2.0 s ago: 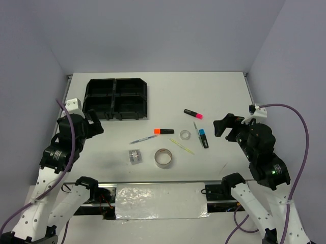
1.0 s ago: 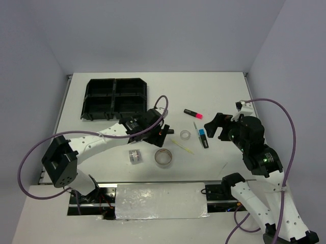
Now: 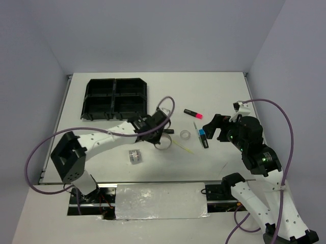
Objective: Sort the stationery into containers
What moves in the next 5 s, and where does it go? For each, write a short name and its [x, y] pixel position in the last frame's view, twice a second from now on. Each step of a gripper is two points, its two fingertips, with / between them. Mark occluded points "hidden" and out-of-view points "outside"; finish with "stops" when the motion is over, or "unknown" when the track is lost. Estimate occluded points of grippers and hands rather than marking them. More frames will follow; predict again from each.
large tape roll: [162, 141] [136, 112] [108, 86] [102, 85] [103, 89] stops
small clear tape roll: [185, 135] [185, 135] [185, 135] [185, 135] [185, 135] [185, 135] [185, 136] [185, 137] [186, 137] [182, 135] [167, 127]
robot's left gripper: [155, 139]/[155, 139] [89, 76]/[89, 76] [93, 85]/[93, 85] [90, 88]/[100, 81] [88, 78]/[103, 69] [92, 111]/[109, 107] [100, 119]/[116, 116] [106, 120]/[122, 117] [110, 120]/[126, 119] [136, 126]/[151, 126] [156, 124]/[169, 124]
robot's right gripper: [204, 126]/[220, 127] [200, 126]/[216, 126] [196, 125]/[212, 124] [194, 123]/[209, 122] [183, 119]/[197, 119] [184, 128]/[194, 128] [184, 129]/[190, 130] [185, 133]/[193, 133] [188, 137]/[194, 137] [187, 136]/[187, 136] [170, 125]/[170, 125]

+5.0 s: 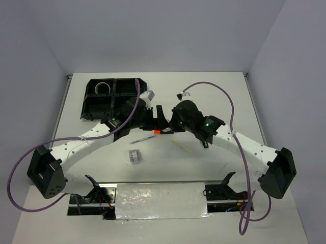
small clear tape roll: [167, 127] [162, 127] [126, 100] [104, 83] [104, 89] [103, 92] stops
clear jar of clips: [135, 156] [135, 156] [135, 156] [135, 156] [135, 156] [135, 156] [135, 156] [135, 155] [135, 140] [125, 85] [130, 80]
robot's left gripper: [155, 124]/[169, 125] [163, 124]/[165, 124] [105, 94]/[108, 92] [100, 85]/[102, 83] [94, 89]/[105, 80] [94, 86]/[109, 77] [82, 121]/[100, 115] [88, 129]/[105, 124] [96, 125]/[113, 122] [93, 127]/[109, 123] [96, 125]/[112, 122]
robot's right gripper: [170, 124]/[170, 124] [168, 126]/[169, 126] [176, 119]/[192, 121] [176, 125]/[192, 124] [173, 128]/[189, 127] [152, 133]/[168, 128] [128, 152]/[145, 145] [132, 158]/[142, 154] [134, 144]/[142, 143] [122, 86]/[129, 89] [128, 81]/[134, 84]

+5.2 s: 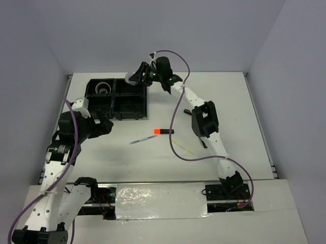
clear jar of clips: [132, 79] [133, 86] [133, 89] [133, 89] [133, 89] [133, 89] hidden hidden hidden hidden [133, 89]
yellow pen: [182, 146] [182, 146] [182, 146] [182, 146] [182, 146] [169, 153] [150, 137] [127, 104] [129, 102] [129, 108] hidden
robot's left gripper: [96, 126]/[112, 123] [97, 126]/[113, 123] [97, 126]/[113, 123] [99, 127]/[115, 124] [103, 128]/[118, 126] [103, 128]/[118, 126] [97, 126]/[114, 124] [95, 126]/[112, 123] [96, 126]/[112, 123] [94, 126]/[110, 123] [93, 126]/[109, 122]
robot's right gripper: [129, 80]/[134, 82] [126, 79]/[137, 81] [149, 87]/[165, 83] [165, 134]/[175, 128] [174, 145]/[182, 140] [172, 151]/[172, 151] [131, 116]/[131, 116] [123, 100]/[123, 100] [122, 98]/[125, 94] [125, 113]/[130, 101] [138, 141]/[140, 131]

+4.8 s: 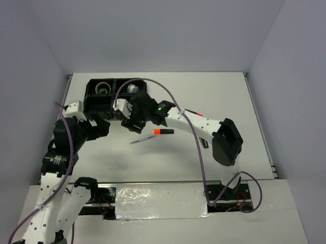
blue pen: [144, 139] [143, 141] [142, 142] [136, 136] [129, 95] [130, 106] stops
grey-green pen: [198, 134] hidden hidden hidden hidden hidden [198, 134] [198, 134] [195, 135] [187, 138] [151, 105]
robot's right gripper: [130, 130]/[133, 119] [140, 142]/[142, 133] [141, 141]/[141, 140] [131, 135]/[131, 135] [129, 95]/[129, 94] [124, 103]/[131, 92] [159, 105]/[168, 101] [190, 120]/[195, 119] [193, 124]/[198, 123] [188, 127]/[189, 127] [144, 97]/[144, 97]

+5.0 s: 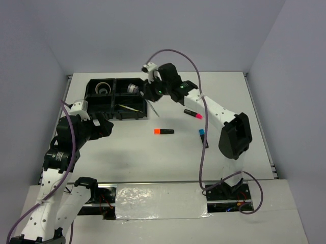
grey-green pen: [150, 104] [130, 95] [127, 100] [127, 107] [127, 109] stops
orange highlighter: [164, 131] [164, 131] [164, 131] [164, 131] [164, 131] [164, 131] [164, 132] [162, 133] [148, 140] [111, 116] [97, 104]
robot's left gripper: [96, 126]/[112, 123] [97, 126]/[113, 123] [97, 126]/[113, 124] [99, 126]/[115, 124] [146, 128]/[162, 131] [152, 141]/[165, 133] [155, 137]/[166, 126] [155, 138]/[165, 129] [148, 148]/[151, 146] [105, 115]/[109, 111] [92, 105]/[95, 101]
robot's right gripper: [144, 97]/[144, 97] [122, 89]/[122, 89] [120, 95]/[120, 95] [124, 102]/[133, 89] [185, 110]/[203, 107] [199, 125]/[217, 124] [194, 131]/[210, 128] [194, 132]/[211, 128] [195, 133]/[211, 129] [187, 133]/[202, 128] [184, 134]/[200, 130]

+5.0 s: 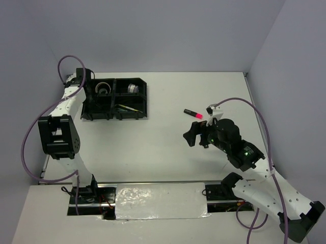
orange highlighter: [97, 104] [102, 107] [102, 107] [102, 107] hidden hidden [102, 107] [102, 107] hidden hidden hidden
blue highlighter: [204, 138] [204, 138] [204, 138] [168, 138] [135, 136] [120, 123] [100, 102] [100, 104] hidden hidden hidden
pink highlighter: [193, 114] [193, 114] [193, 114] [193, 114] [193, 114] [193, 114] hidden hidden [193, 114] [186, 117] [169, 123]
robot's left gripper: [92, 105]/[95, 101] [90, 106]/[100, 93] [92, 107]/[106, 99] [111, 125]/[123, 120] [130, 125]/[138, 121] [126, 119]/[128, 117] [91, 97]/[92, 95] [89, 106]/[98, 93] [105, 104]/[119, 96] [107, 126]/[122, 121] [124, 126]/[133, 121]
robot's right gripper: [184, 134]/[200, 130] [188, 134]/[204, 133] [199, 140]/[212, 142] [171, 145]/[175, 144] [132, 137]/[136, 135] [124, 134]/[139, 128] [156, 128]/[172, 124] [168, 123]/[183, 119] [179, 110]/[193, 106] [193, 119]/[198, 118] [156, 128]/[159, 126]

